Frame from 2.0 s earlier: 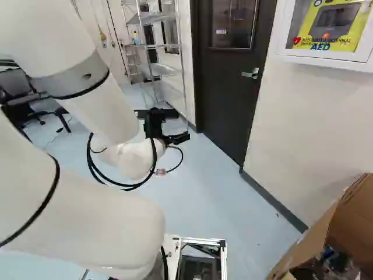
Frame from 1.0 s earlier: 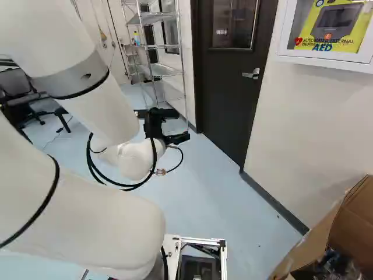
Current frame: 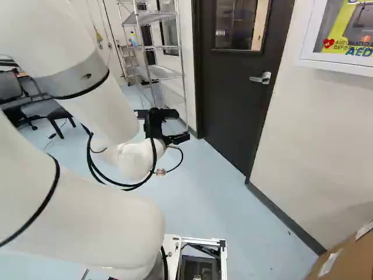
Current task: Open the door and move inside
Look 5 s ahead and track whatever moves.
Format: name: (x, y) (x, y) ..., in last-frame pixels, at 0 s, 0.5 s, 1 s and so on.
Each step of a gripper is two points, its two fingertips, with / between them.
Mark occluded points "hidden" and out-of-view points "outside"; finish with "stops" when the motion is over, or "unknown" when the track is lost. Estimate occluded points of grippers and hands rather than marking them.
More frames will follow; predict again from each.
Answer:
dark door with window and lever handle: (237, 76) (242, 80) (240, 83) (222, 83) (204, 85) (184, 87) (167, 88) (152, 90) stops
black robot gripper: (187, 132)/(189, 137) (187, 132)/(189, 137) (187, 132)/(189, 137) (187, 132)/(189, 137) (187, 132)/(189, 137) (187, 132)/(189, 137) (187, 132)/(189, 137) (187, 132)/(189, 137) (187, 132)/(189, 136) (187, 127)/(189, 132) (187, 120)/(190, 124)

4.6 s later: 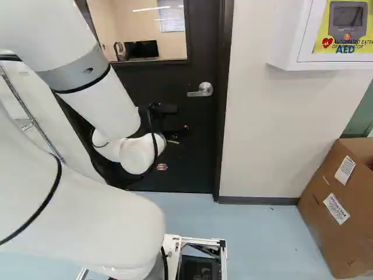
black robot gripper: (187, 127)/(189, 131) (187, 118)/(190, 123) (188, 109)/(190, 114) (188, 101)/(190, 106) (188, 94)/(191, 98) (190, 87)/(193, 92) (192, 84)/(194, 88) (193, 86)/(195, 91) (193, 92)/(196, 96) (195, 98)/(197, 102) (196, 104)/(198, 108)

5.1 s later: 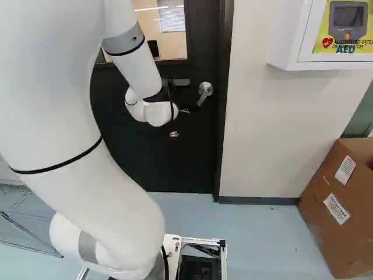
dark door with window and lever handle: (150, 91) (150, 91) (150, 91) (150, 90) (149, 90) (149, 89) (148, 88) (147, 87) (146, 87) (144, 86) (142, 85)
black robot gripper: (196, 105)/(199, 109) (198, 107)/(200, 111) (200, 108)/(202, 112) (201, 109)/(203, 113) (200, 108)/(202, 112) (199, 106)/(201, 110) (198, 105)/(200, 108) (194, 103)/(196, 106) (188, 100)/(190, 104) (185, 99)/(187, 103) (183, 99)/(185, 103)

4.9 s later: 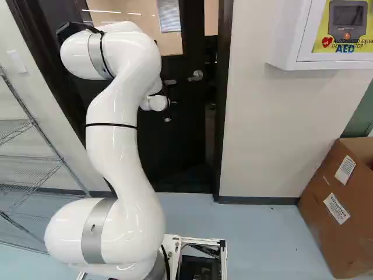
black robot gripper: (184, 99)/(185, 103) (182, 100)/(184, 103) (181, 101)/(183, 104) (180, 101)/(182, 105) (178, 102)/(180, 106) (176, 103)/(178, 108) (175, 106)/(178, 110) (175, 109)/(178, 113) stops

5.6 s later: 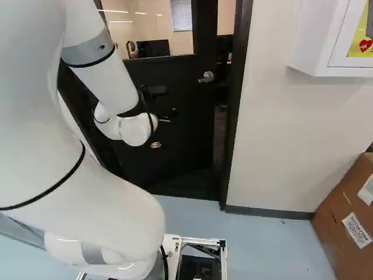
dark door with window and lever handle: (152, 87) (150, 89) (148, 91) (146, 92) (145, 95) (143, 96) (143, 97) (143, 97) (142, 96) (141, 96) (137, 94)

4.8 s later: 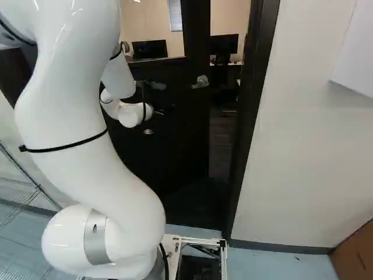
dark door with window and lever handle: (138, 94) (135, 93) (131, 91) (126, 90) (121, 88) (116, 87) (109, 86) (102, 85) (95, 83) (92, 83) (91, 83)
black robot gripper: (174, 105)/(175, 109) (170, 103)/(171, 107) (166, 101)/(167, 105) (161, 100)/(162, 103) (156, 98)/(157, 102) (150, 97)/(151, 101) (142, 96)/(143, 100) (133, 96)/(135, 99) (133, 96)/(135, 99) (135, 96)/(136, 99) (138, 96)/(139, 100)

